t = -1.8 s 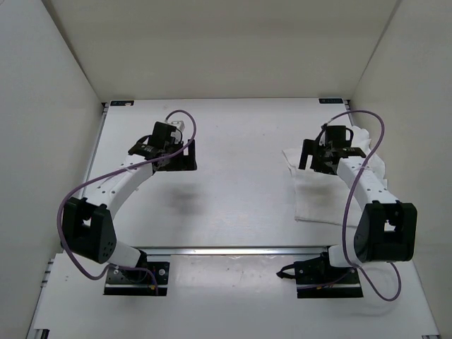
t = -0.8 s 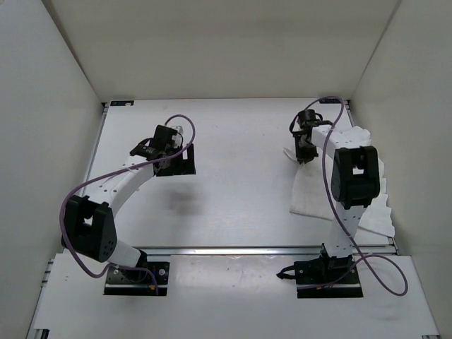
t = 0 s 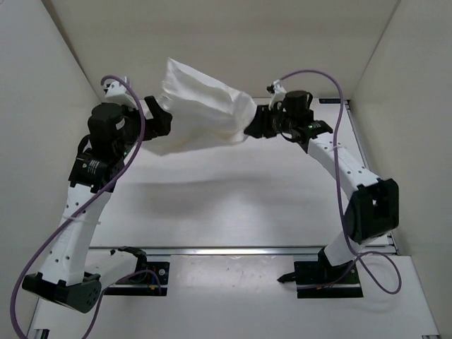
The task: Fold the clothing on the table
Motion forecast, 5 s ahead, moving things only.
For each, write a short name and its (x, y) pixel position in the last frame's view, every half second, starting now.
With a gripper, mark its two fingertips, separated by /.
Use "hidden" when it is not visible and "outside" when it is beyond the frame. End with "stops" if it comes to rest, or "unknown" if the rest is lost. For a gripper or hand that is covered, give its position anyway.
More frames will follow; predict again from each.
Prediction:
white pleated skirt: (198, 113) (207, 159) (213, 188) (219, 182) (232, 172) (244, 175) (249, 177) (242, 184) (236, 194) stops
robot's left gripper: (147, 114)/(175, 110) (173, 150)/(197, 149) (183, 161)/(205, 163) (162, 152)/(184, 151) (152, 136)/(176, 134) (195, 148)/(216, 154) (221, 166)/(221, 166) (211, 194)/(211, 194) (190, 173)/(207, 174) (192, 165)/(208, 166) (189, 171)/(205, 171)
robot's right gripper: (246, 132)/(252, 131) (266, 150)/(283, 151) (251, 170)/(267, 171) (250, 157)/(250, 157) (272, 165)/(272, 165) (289, 178)/(304, 184) (288, 188)/(288, 188) (277, 172)/(277, 172) (267, 161)/(279, 163) (279, 161)/(292, 163) (277, 160)/(277, 160)

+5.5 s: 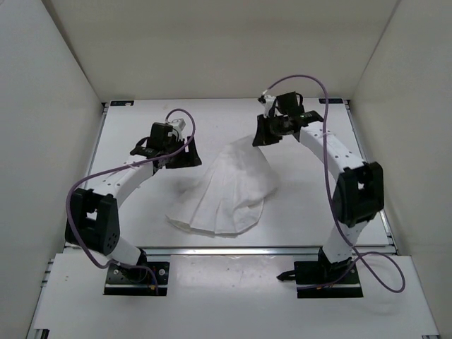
white pleated skirt: (229, 191) (229, 198) (233, 208) (234, 210) (234, 210) (241, 204) (241, 106) (241, 156) (240, 116) (242, 89) (239, 143)
robot's left gripper: (184, 163)/(202, 162) (184, 155)/(203, 154) (206, 168)/(224, 174) (222, 159)/(240, 167) (232, 161)/(246, 166) (238, 164)/(238, 164) (214, 65)/(215, 65) (195, 161)/(196, 161) (200, 138)/(201, 138) (202, 77)/(203, 77) (191, 186)/(191, 186)
robot's right gripper: (253, 145)/(253, 145) (256, 156)/(256, 156) (292, 205)/(292, 205) (296, 206)/(296, 206) (293, 206)/(293, 206) (294, 183)/(294, 183) (304, 74)/(304, 74) (284, 162)/(284, 162) (278, 134)/(278, 134) (296, 81)/(296, 81) (273, 191)/(273, 191)

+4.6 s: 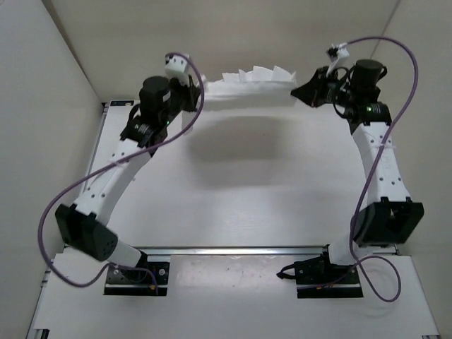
white pleated skirt: (244, 90) (239, 150) (233, 190) (233, 183) (234, 179) (234, 179) (237, 177) (243, 171) (237, 165) (232, 162) (226, 167)
robot's left gripper: (200, 87)/(201, 88) (189, 180)/(190, 180) (193, 173)/(194, 173) (177, 157)/(196, 155) (179, 160)/(192, 159) (185, 178)/(185, 178) (188, 187)/(188, 187) (204, 179)/(204, 179) (223, 175)/(223, 175) (223, 176)/(223, 176) (216, 179)/(216, 179)
robot's right gripper: (294, 94)/(294, 94) (273, 185)/(273, 185) (269, 172)/(269, 172) (274, 153)/(279, 154) (281, 168)/(298, 168) (276, 177)/(293, 178) (277, 174)/(279, 174) (287, 158)/(287, 158) (237, 145)/(237, 145) (226, 170)/(226, 170) (216, 170)/(222, 170)

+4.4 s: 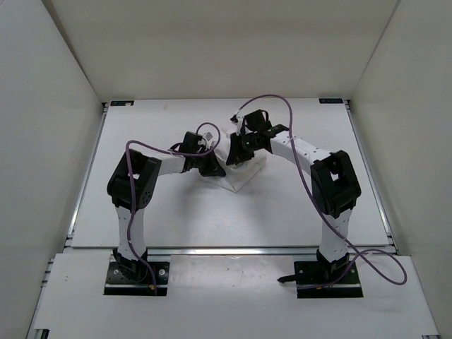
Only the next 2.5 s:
white pleated skirt: (233, 162) (227, 166) (221, 170) (217, 173) (222, 171) (222, 171)
robot's left gripper: (223, 176)/(224, 176) (219, 178)/(219, 178) (182, 146)/(189, 142) (209, 175)/(209, 175) (194, 186)/(207, 184) (181, 177)/(203, 176)
robot's right gripper: (227, 165)/(227, 165) (218, 175)/(223, 175) (238, 145)/(238, 145) (231, 170)/(231, 170) (231, 150)/(240, 149) (245, 156)/(263, 151)

